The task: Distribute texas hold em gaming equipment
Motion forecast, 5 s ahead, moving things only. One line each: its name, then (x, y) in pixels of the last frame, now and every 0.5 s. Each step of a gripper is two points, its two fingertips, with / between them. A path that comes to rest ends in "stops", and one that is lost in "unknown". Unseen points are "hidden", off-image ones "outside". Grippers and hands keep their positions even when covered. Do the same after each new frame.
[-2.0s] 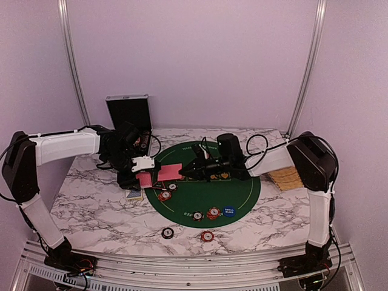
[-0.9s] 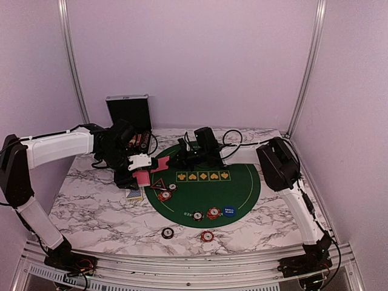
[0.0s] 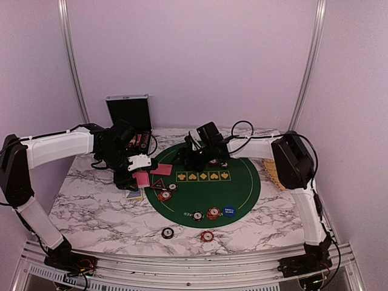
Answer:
red-backed playing card: (141, 178) (144, 175) (147, 173) (150, 172) (152, 171) (153, 172) (154, 173) stops
deck of red-backed cards: (141, 179) (144, 176) (147, 174) (149, 173) (151, 173) stops
robot's left gripper: (136, 176)/(137, 190) (139, 173)/(140, 187) (141, 172)/(143, 186) (145, 170)/(146, 184) (147, 169)/(148, 183) stops
robot's right gripper: (172, 163)/(185, 169) (164, 172)/(174, 180) (156, 169)/(164, 179) (151, 168)/(158, 179) (143, 169)/(149, 180) (146, 173)/(152, 182) (155, 171)/(161, 178) (160, 168)/(165, 175) (150, 173)/(156, 181) (155, 172)/(160, 179) (161, 172)/(164, 175)

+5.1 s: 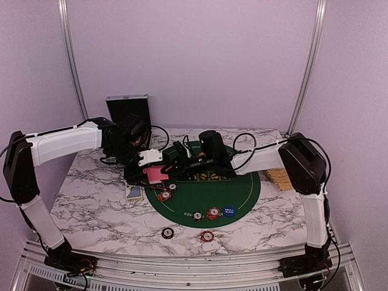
red-backed playing card: (156, 173) (156, 173) (156, 173) (162, 169) (187, 155) (201, 139) (205, 150) stops
robot's right gripper: (162, 171)/(165, 174) (165, 167)/(167, 172) (163, 167)/(165, 171) (164, 170)/(164, 170) (193, 156)/(193, 156) (208, 136)/(208, 136) (212, 149)/(212, 149) (214, 148)/(218, 152) (214, 139)/(228, 147) (183, 165)/(194, 174) (166, 171)/(173, 181)

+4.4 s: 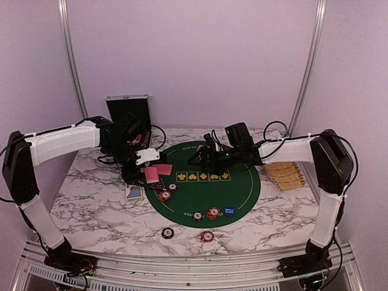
robot's right gripper: (189, 162)/(201, 169) (169, 169)/(177, 178) (160, 167)/(166, 177) (152, 171)/(159, 181) (146, 174)/(153, 184) (148, 175)/(154, 184) (157, 173)/(161, 179) (157, 173)/(163, 181) (150, 177)/(155, 185) (157, 174)/(161, 179) (161, 173)/(164, 176)

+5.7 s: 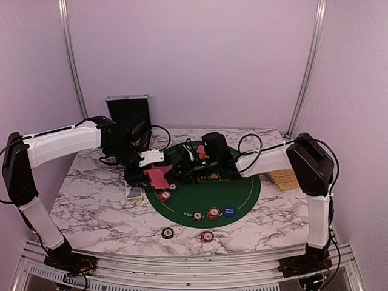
red-backed playing card: (158, 178) (170, 209) (167, 212) (167, 212) (167, 212) (167, 212) (167, 212) (167, 212) hidden hidden (172, 210)
deck of red-backed cards: (154, 177) (154, 177) (153, 179) (145, 179) (136, 178) (134, 181) (135, 180) (136, 177) (131, 174) (126, 172) (124, 171)
robot's left gripper: (149, 173)/(149, 188) (149, 173)/(149, 188) (148, 176)/(148, 190) (138, 174)/(139, 188) (131, 176)/(133, 189) (128, 178)/(130, 191) (130, 177)/(131, 190) (132, 174)/(134, 187) (122, 169)/(125, 182) (118, 168)/(121, 182) (119, 169)/(121, 183)
robot's right gripper: (165, 176)/(167, 178) (167, 176)/(168, 177) (173, 187)/(181, 191) (160, 204)/(168, 199) (148, 210)/(153, 205) (154, 215)/(158, 210) (157, 215)/(162, 210) (172, 215)/(178, 207) (155, 214)/(166, 202) (159, 215)/(165, 209) (171, 216)/(175, 212)

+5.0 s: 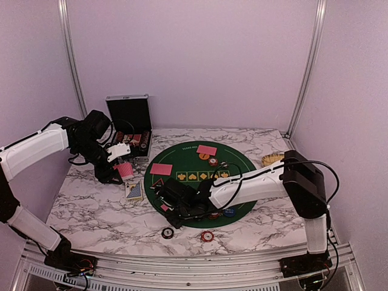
red-backed playing card: (172, 210) (173, 208) (178, 209) (177, 209) hidden (197, 195) (198, 195) (203, 197) (212, 197) stops
robot's right gripper: (172, 216)/(176, 212) (172, 212)/(177, 207) (167, 208)/(173, 203) (167, 208)/(176, 202) (188, 204)/(195, 199) (196, 199)/(204, 194) (180, 189)/(188, 186) (193, 195)/(199, 191) (206, 201)/(211, 198) (198, 183)/(204, 180) (204, 188)/(209, 186)

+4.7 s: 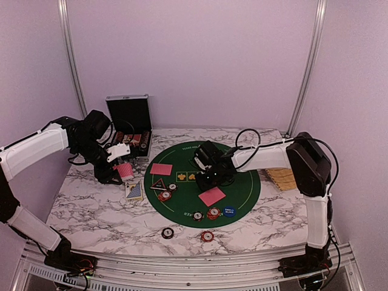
deck of red-backed cards: (124, 172) (124, 172) (124, 172) (127, 173) (134, 176) (144, 177) (150, 177) (152, 178) (154, 179) stops
robot's left gripper: (119, 169)/(121, 183) (119, 169)/(121, 183) (119, 169)/(121, 183) (121, 170)/(124, 183) (130, 173)/(131, 187) (142, 174)/(142, 189) (147, 173)/(147, 188) (150, 175)/(149, 190) (150, 175)/(150, 190) (150, 176)/(149, 191) (148, 178)/(148, 193)
robot's right gripper: (200, 186)/(206, 184) (208, 190)/(213, 188) (215, 195)/(220, 194) (199, 178)/(213, 177) (164, 173)/(175, 182) (154, 168)/(161, 180) (148, 172)/(156, 183) (144, 176)/(152, 187) (150, 178)/(157, 188) (156, 178)/(162, 186) (155, 177)/(162, 186)

